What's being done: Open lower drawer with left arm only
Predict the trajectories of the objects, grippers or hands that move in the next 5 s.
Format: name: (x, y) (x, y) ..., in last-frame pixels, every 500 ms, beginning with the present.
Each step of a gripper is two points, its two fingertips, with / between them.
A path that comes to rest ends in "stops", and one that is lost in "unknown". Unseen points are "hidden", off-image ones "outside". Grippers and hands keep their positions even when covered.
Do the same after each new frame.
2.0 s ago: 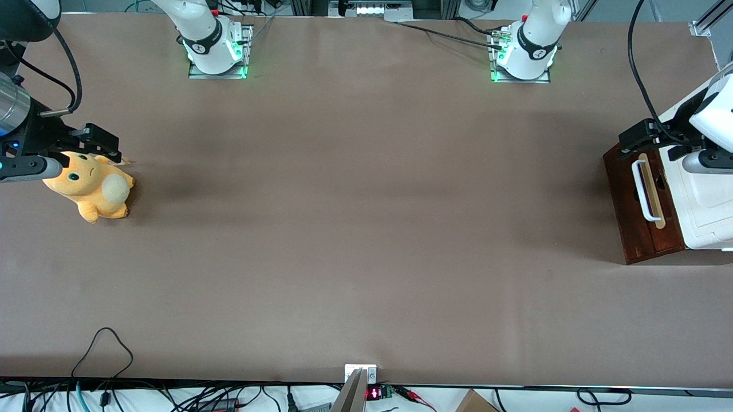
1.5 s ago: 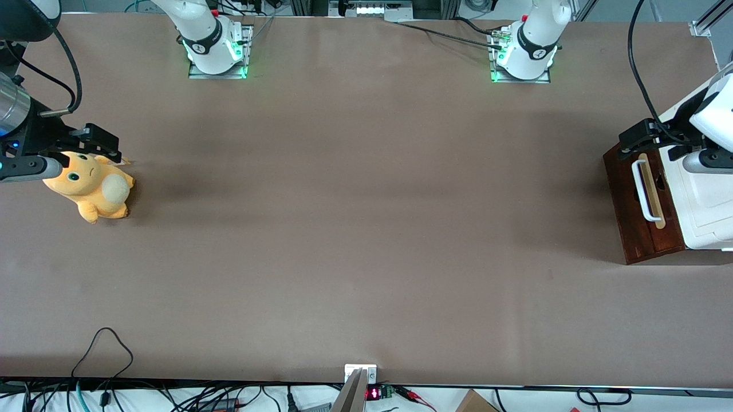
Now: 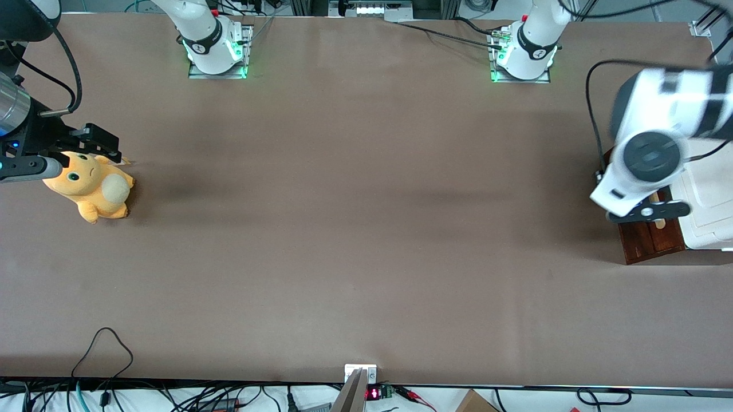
gripper: (611, 179)/(658, 171) (591, 185)/(625, 179) (603, 183)/(632, 181) (606, 187)/(632, 186) (609, 189)/(634, 189) (618, 190)/(644, 189) (623, 187)/(649, 187) (625, 184)/(651, 184) (628, 183)/(654, 183) (632, 182)/(656, 182) (636, 182)/(656, 181)

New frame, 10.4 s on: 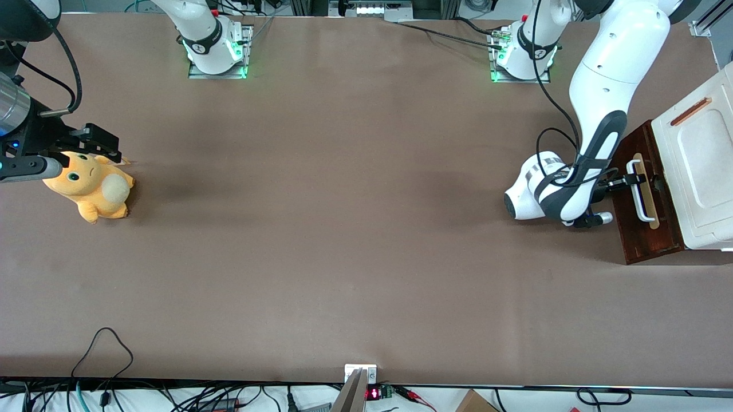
wooden drawer with white handle: (654, 190) (652, 190) (649, 190) (646, 190) (644, 190) (641, 189) (638, 189) stops
gripper: (641, 179)/(646, 177) (636, 178)/(641, 176) (631, 178)/(637, 176) (626, 178)/(631, 177) (623, 178)/(628, 176) (616, 178)/(621, 176) (612, 178)/(616, 176) (606, 177)/(611, 176) (603, 177)/(608, 175) (601, 175)/(605, 173) (595, 169)/(601, 166)

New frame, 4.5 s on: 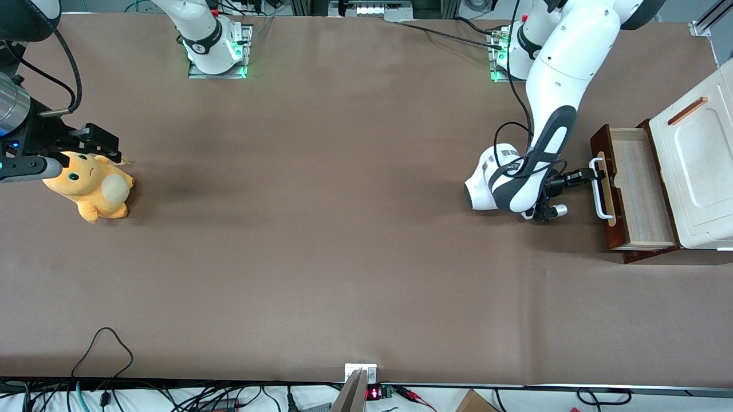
gripper: (601, 175)/(605, 173) (595, 169)/(601, 166) (580, 167)/(598, 159) (592, 174)/(618, 171) (594, 185)/(629, 185) (600, 191)/(642, 189) (600, 195)/(645, 189) (611, 209)/(653, 202) (596, 202)/(640, 203) (610, 187)/(655, 188) (601, 184)/(644, 185)

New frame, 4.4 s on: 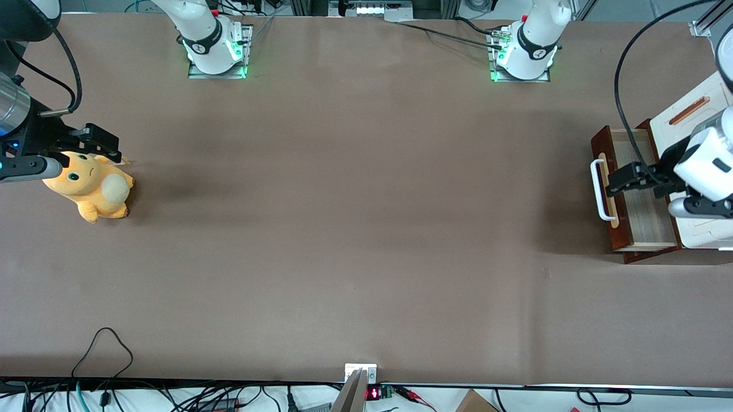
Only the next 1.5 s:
gripper: (609, 192)/(654, 193) (603, 184)/(646, 186) (599, 176)/(643, 178) (604, 176)/(649, 178)

